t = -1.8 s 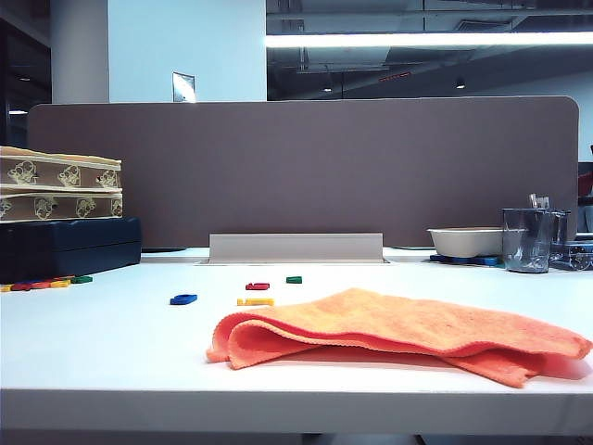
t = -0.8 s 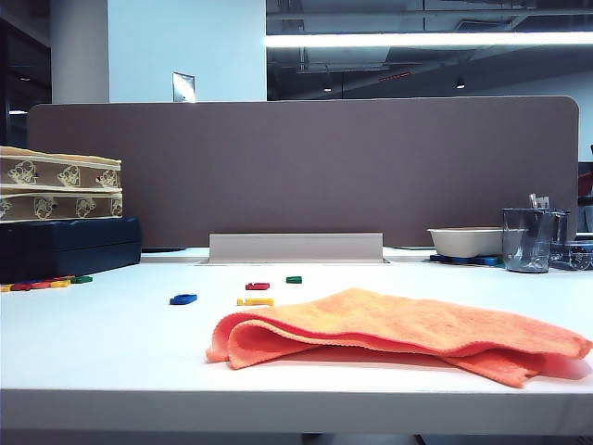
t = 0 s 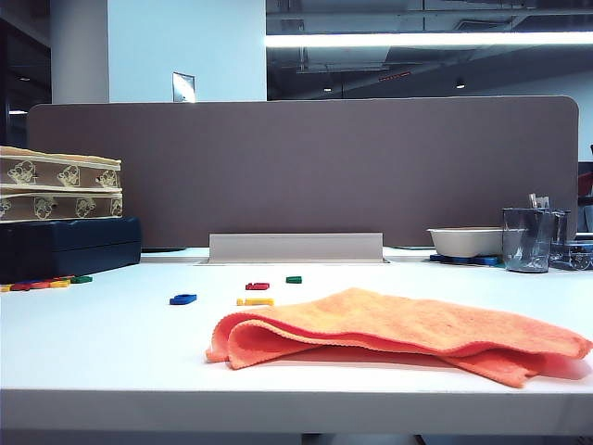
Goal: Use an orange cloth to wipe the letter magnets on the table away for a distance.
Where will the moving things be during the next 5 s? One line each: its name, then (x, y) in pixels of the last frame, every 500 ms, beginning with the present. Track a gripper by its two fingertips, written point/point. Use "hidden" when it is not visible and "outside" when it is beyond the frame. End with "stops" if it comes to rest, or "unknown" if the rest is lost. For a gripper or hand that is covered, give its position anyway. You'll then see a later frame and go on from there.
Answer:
orange cloth: (398, 334) (398, 334) (398, 334) (398, 334) (398, 334) (397, 336) (391, 333) (393, 309) (377, 282) (325, 284) (236, 287)
robot's left gripper: outside (143, 75)/(158, 69) (277, 171)/(304, 169) (323, 217)/(357, 221) (332, 281)/(371, 293) (380, 307)/(431, 324) (388, 322)/(412, 331) (402, 290)/(408, 292) (388, 228)/(394, 230) (337, 263)/(341, 264) (255, 287)/(259, 289)

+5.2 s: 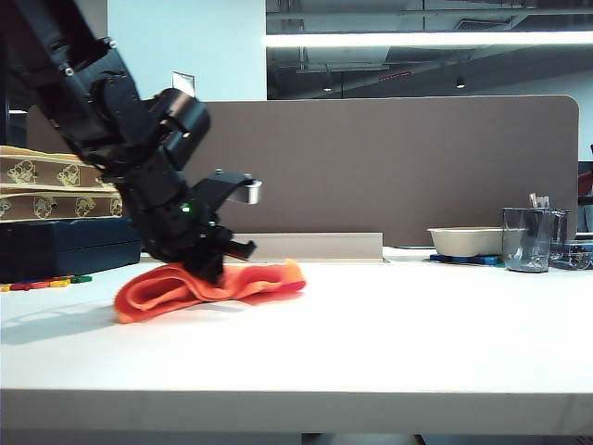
orange cloth: (206, 287) (124, 283) (185, 235) (258, 193) (311, 214) (323, 252) (289, 273) (219, 271) (139, 269) (156, 202) (207, 110)
yellow letter magnet: hidden hidden hidden (82, 282) (82, 282) (82, 282) (82, 282) (82, 282) (56, 283) (51, 284) (51, 284)
red letter magnet: hidden (219, 278) (219, 278) (219, 278) (219, 278) (219, 278) (219, 278) (166, 281) (84, 282) (70, 283) (70, 283)
green letter magnet: hidden (294, 279) (294, 279) (294, 279) (294, 279) hidden hidden hidden hidden (88, 279) (88, 279)
orange letter magnet: (40, 286) (40, 286) (22, 286) (10, 286) stops
robot's left gripper: (223, 285)/(226, 287) (135, 279)/(139, 280) (95, 264)/(99, 265) (260, 162)/(263, 162) (306, 201)/(309, 200) (323, 235)/(326, 235) (283, 269)/(286, 269) (213, 270)/(217, 270) (120, 269)/(124, 269) (144, 194)/(148, 194) (202, 89)/(206, 89)

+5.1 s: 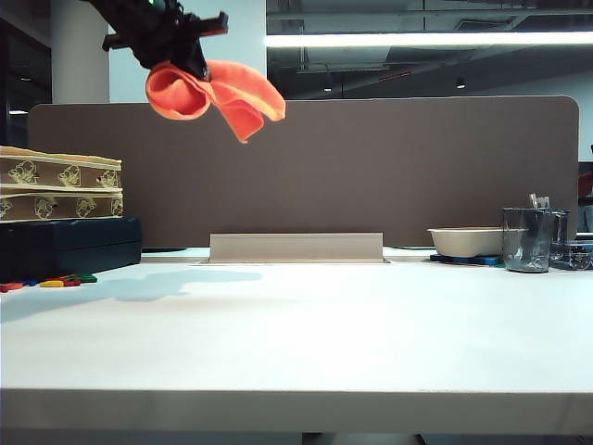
orange cloth: (216, 95) (241, 164) (266, 233) (285, 319) (287, 334) stops
robot's left gripper: (207, 80)/(211, 80) (247, 128)/(251, 127) (298, 206)/(303, 205) (276, 235)/(308, 233) (266, 117)/(298, 102) (195, 1)/outside outside outside (31, 81)/(49, 63) (48, 118)/(72, 108) (48, 189)/(72, 187)

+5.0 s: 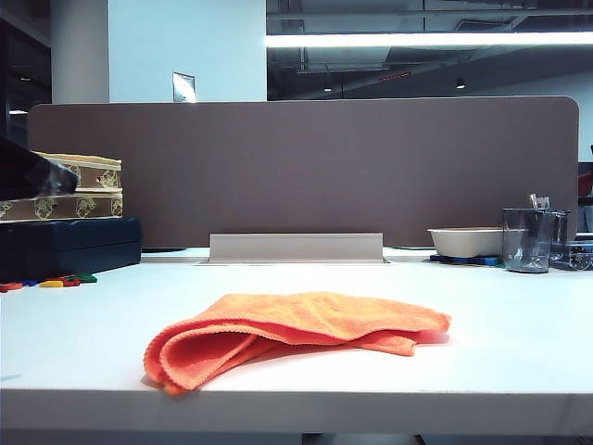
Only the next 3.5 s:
robot's left gripper: (48, 189)/(72, 187) (25, 186)/(57, 185) outside outside outside outside stops

